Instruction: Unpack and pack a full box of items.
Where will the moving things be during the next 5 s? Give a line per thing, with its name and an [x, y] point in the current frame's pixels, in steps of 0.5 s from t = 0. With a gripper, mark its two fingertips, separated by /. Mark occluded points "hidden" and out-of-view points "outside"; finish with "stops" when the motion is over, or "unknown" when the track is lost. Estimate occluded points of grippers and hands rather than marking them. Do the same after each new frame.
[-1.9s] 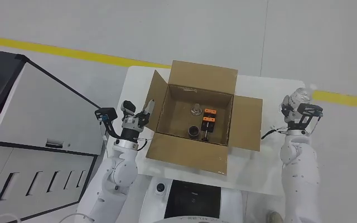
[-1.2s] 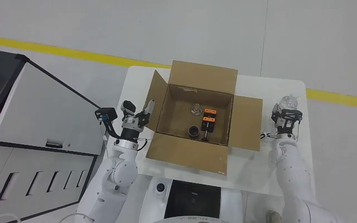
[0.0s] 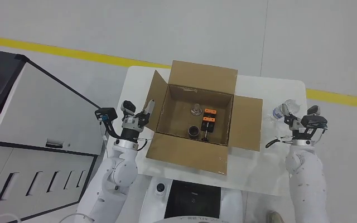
dark hollow metal cylinder: [194, 132] [194, 132] [194, 132] [194, 132] [194, 132] [194, 132] [194, 132] [194, 132] [192, 125] [199, 109] [242, 98]
robot's right gripper: [281, 104]/[315, 106] [310, 78]/[355, 66] [228, 65]/[255, 48] [219, 85]/[242, 73] [185, 112]/[198, 104] [184, 116]/[204, 105] [190, 125]/[198, 120] [190, 132]/[198, 126] [193, 127]/[194, 127] [196, 104]/[196, 103] [253, 98]/[254, 97]

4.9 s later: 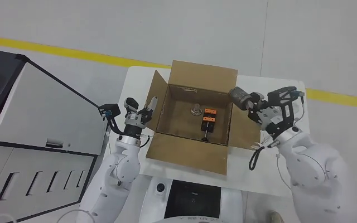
dark hollow metal cylinder: [240, 98] [249, 99] [284, 125] [288, 136] [285, 137] [278, 135] stops
robot's right gripper: [244, 97]/[245, 97] [254, 98]/[255, 98] [296, 130]/[297, 130] [298, 137]/[298, 137] [290, 136]/[290, 136] [282, 135]/[282, 135] [280, 137]/[281, 137] [279, 135]/[286, 138] [295, 123]/[304, 127] [257, 93]/[265, 93] [240, 92]/[252, 92]

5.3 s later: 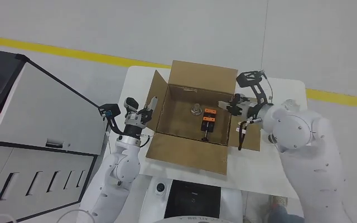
small metal shaft: [197, 108] hidden hidden [197, 108] [197, 108] [197, 108] [197, 108] [197, 107] [196, 102] [201, 98] [234, 100]
robot's right gripper: [217, 104]/[234, 100] [182, 114]/[205, 103] [188, 109]/[210, 99] [192, 111]/[204, 96] [197, 122]/[202, 97] [194, 113]/[198, 98] [193, 115]/[197, 102] [192, 109]/[193, 106] [189, 102]/[189, 99] [192, 92]/[193, 89] [223, 102]/[226, 99]

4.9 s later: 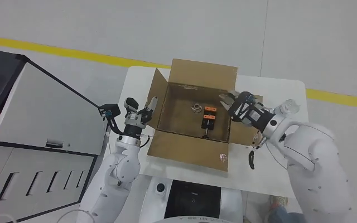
small metal shaft: [226, 99] [265, 102] [305, 104] [331, 112] [336, 127] [324, 137] [307, 141] [293, 143] [290, 142] [288, 143] [285, 143]
robot's right gripper: [221, 100]/[224, 96] [227, 95]/[230, 91] [341, 88]/[347, 86] [329, 103]/[334, 102] [348, 120]/[353, 120] [328, 135]/[332, 136] [301, 139]/[305, 139] [291, 139]/[294, 139] [288, 141]/[291, 141] [279, 142]/[302, 142] [300, 141]/[330, 142]

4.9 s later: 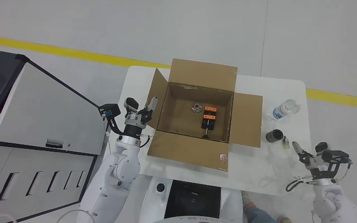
robot's left gripper: [132, 99]/[158, 98] [132, 99]/[158, 98] [132, 99]/[158, 98] [132, 99]/[158, 98] [132, 99]/[158, 98] [132, 99]/[158, 98] [132, 99]/[158, 98] [132, 99]/[158, 98] [134, 101]/[159, 98] [123, 99]/[149, 96] [120, 100]/[144, 97]
robot's right gripper: [292, 143]/[322, 143] [354, 114]/outside [288, 92]/[310, 89] [262, 101]/[292, 94] [261, 102]/[293, 94] [261, 102]/[293, 94] [261, 102]/[293, 94] [261, 102]/[293, 94] [259, 102]/[289, 96] [224, 103]/[251, 81] [213, 89]/[228, 77]

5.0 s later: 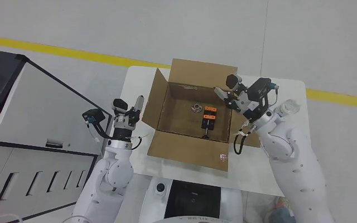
robot's right gripper: [213, 89]/[228, 77] [183, 107]/[199, 85] [187, 116]/[199, 92] [191, 123]/[198, 102] [196, 121]/[200, 103] [190, 123]/[195, 99] [190, 124]/[195, 98] [190, 124]/[195, 98] [194, 124]/[197, 104] [195, 123]/[199, 103] [193, 124]/[196, 105]

